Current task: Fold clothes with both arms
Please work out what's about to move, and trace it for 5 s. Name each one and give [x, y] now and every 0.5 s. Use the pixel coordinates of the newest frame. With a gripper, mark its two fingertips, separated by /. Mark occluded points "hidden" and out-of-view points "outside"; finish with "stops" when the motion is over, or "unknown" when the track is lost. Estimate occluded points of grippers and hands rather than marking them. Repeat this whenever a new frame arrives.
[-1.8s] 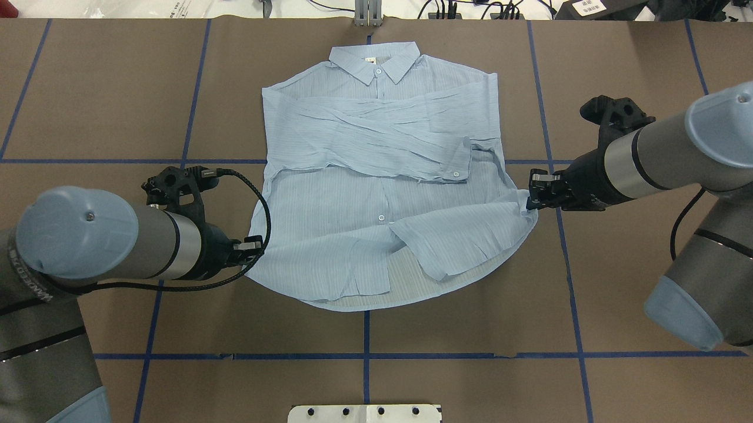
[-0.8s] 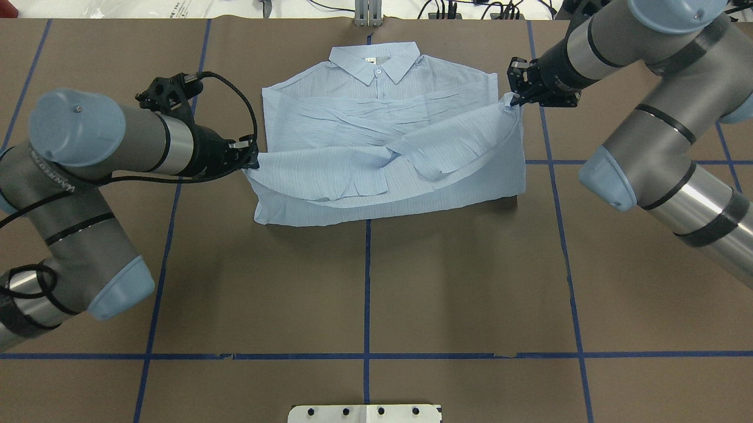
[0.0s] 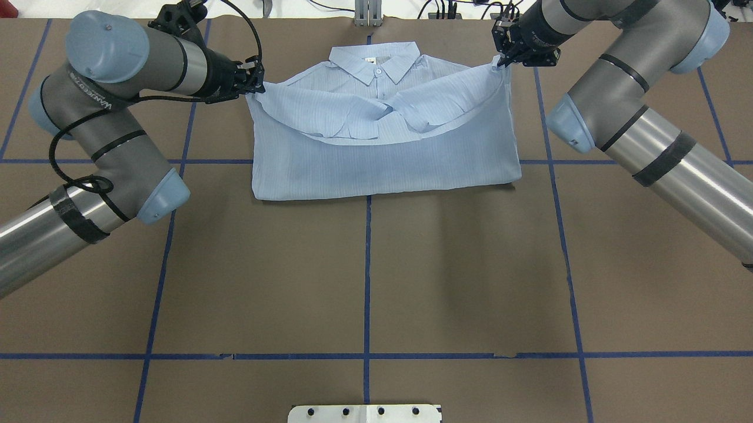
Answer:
robot's left gripper: [262, 88]/[262, 88] [271, 76]/[271, 76] [264, 82]/[265, 81] [265, 82]/[267, 81] [254, 87]/[275, 75] [246, 87]/[279, 68] stops
robot's right gripper: [500, 63]/[501, 63] [493, 53]/[493, 53] [488, 52]/[488, 52] [484, 57]/[485, 58] [476, 60]/[496, 68] [484, 100]/[521, 113] [491, 149]/[527, 159] [491, 158]/[516, 165] [496, 150]/[521, 157] [494, 155]/[517, 162] [512, 162]/[512, 162]

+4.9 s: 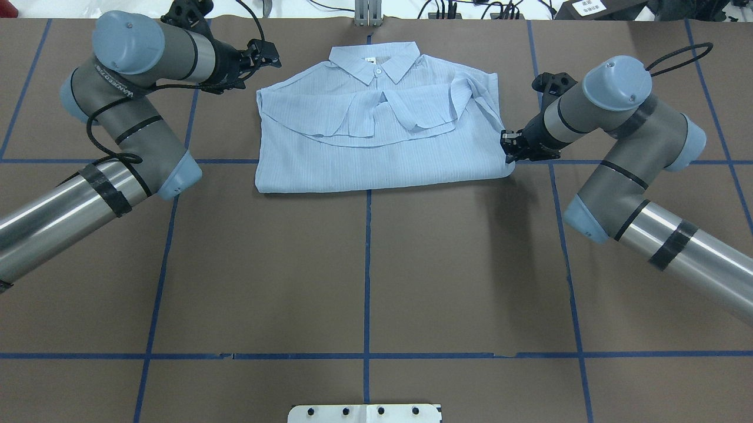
light blue shirt: [384, 126] [406, 140] [449, 193] [485, 251] [491, 269] [491, 269] [491, 269] [491, 269] [491, 269] [491, 269] [471, 259]
robot's left gripper: [245, 83]/[278, 64] [237, 85]/[270, 65] [229, 87]/[262, 67] [228, 88]/[260, 68] [243, 96]/[275, 75] [309, 182]/[342, 158] [330, 237]/[364, 216] [337, 237]/[369, 218] [339, 237]/[369, 218] [344, 234]/[365, 222] [354, 221]/[354, 221]
robot's right gripper: [508, 160]/[509, 160] [539, 193]/[539, 193] [573, 278]/[573, 278] [576, 397]/[576, 397] [524, 388]/[542, 384] [508, 289]/[550, 286] [521, 257]/[563, 257] [523, 255]/[564, 255] [524, 251]/[566, 252] [526, 248]/[568, 250] [529, 244]/[570, 246]

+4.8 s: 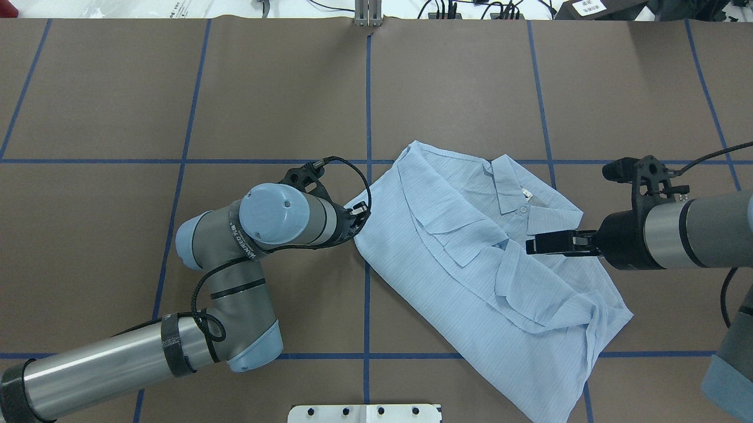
light blue shirt: [491, 269] [451, 248] [410, 214] [385, 189] [381, 183] stops
robot's left gripper: [351, 231]/[360, 225] [338, 188]/[338, 187] [308, 101]/[308, 101] [310, 67]/[310, 67] [297, 63]/[319, 55] [258, 86]/[295, 75] [214, 121]/[251, 111] [206, 127]/[242, 117] stops
robot's right gripper: [527, 247]/[569, 249] [524, 237]/[565, 239] [520, 226]/[561, 230] [522, 223]/[564, 227] [514, 216]/[556, 220] [456, 190]/[500, 193] [392, 175]/[438, 171] [344, 183]/[387, 172] [332, 198]/[370, 186] [344, 205]/[370, 195] [346, 206]/[371, 197]

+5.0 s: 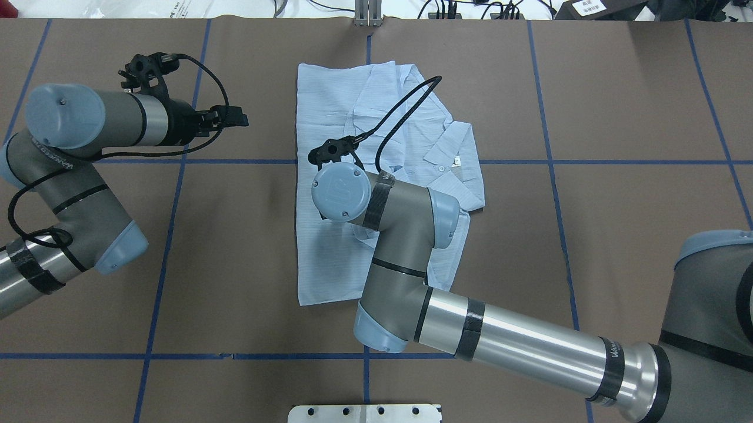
robot's left gripper: [210, 130]/[246, 121] [210, 130]/[246, 121] [211, 130]/[247, 121] [216, 128]/[252, 118] [224, 124]/[260, 114] [226, 126]/[262, 115] [227, 126]/[263, 116] [231, 128]/[267, 118] [264, 179]/[301, 163] [298, 262]/[337, 244] [299, 288]/[339, 270]
robot's right gripper: [346, 206]/[370, 197] [353, 204]/[363, 200] [356, 200]/[358, 199] [373, 190]/[373, 189] [432, 179]/[432, 179] [472, 190]/[473, 190] [473, 195]/[485, 192] [447, 190]/[490, 182] [436, 190]/[481, 187] [431, 195]/[477, 198] [431, 196]/[478, 199]

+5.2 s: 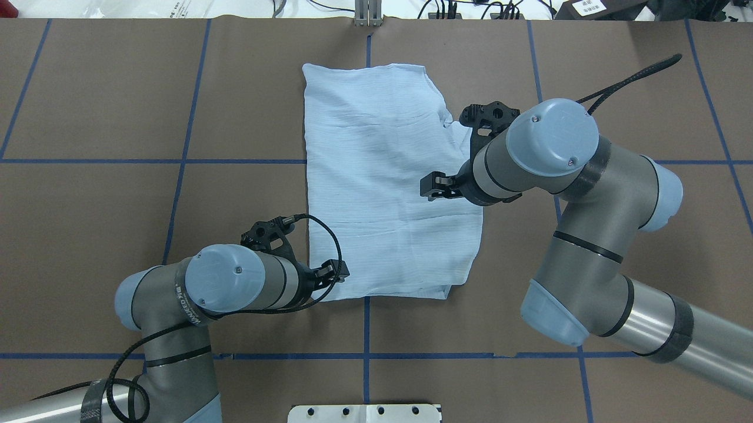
robot's left gripper: [301, 294]/[341, 276] [307, 300]/[342, 284] [319, 295]/[342, 285] [324, 289]/[339, 282] [329, 279]/[330, 279] stops
robot's right gripper: [431, 196]/[478, 199] [431, 195]/[478, 199] [433, 195]/[479, 199] [433, 195]/[480, 199] [429, 199]/[476, 206] [403, 248]/[448, 263] [403, 267]/[444, 287] [411, 266]/[450, 289] [413, 266]/[451, 288] [414, 270]/[452, 292] [419, 274]/[444, 289]

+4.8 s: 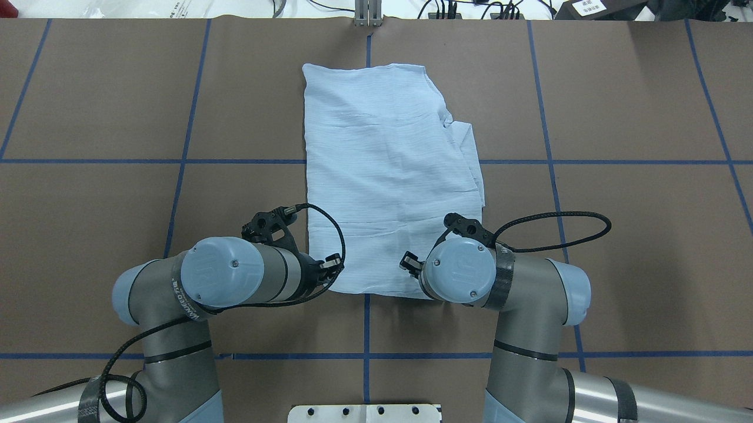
light blue shirt: [389, 184] [389, 184] [389, 184] [387, 197] [383, 223] [378, 248] [378, 229] [378, 213] [376, 203] [375, 197] [374, 191]
robot's left gripper: [329, 277]/[330, 277] [329, 276]/[329, 276] [330, 276]/[330, 276] [331, 278]/[331, 278] [328, 320]/[329, 320] [327, 352]/[327, 352] [312, 287]/[313, 287] [304, 202]/[305, 202] [298, 160]/[299, 159] [302, 143]/[303, 142] [302, 131]/[302, 130]
robot's right gripper: [415, 271]/[450, 292] [427, 278]/[435, 282] [424, 271]/[424, 271] [417, 271]/[418, 271] [415, 301]/[415, 301] [408, 331]/[408, 332] [419, 267]/[419, 268] [416, 196]/[416, 196] [410, 153]/[410, 154] [399, 140]/[400, 140] [399, 137]/[399, 137]

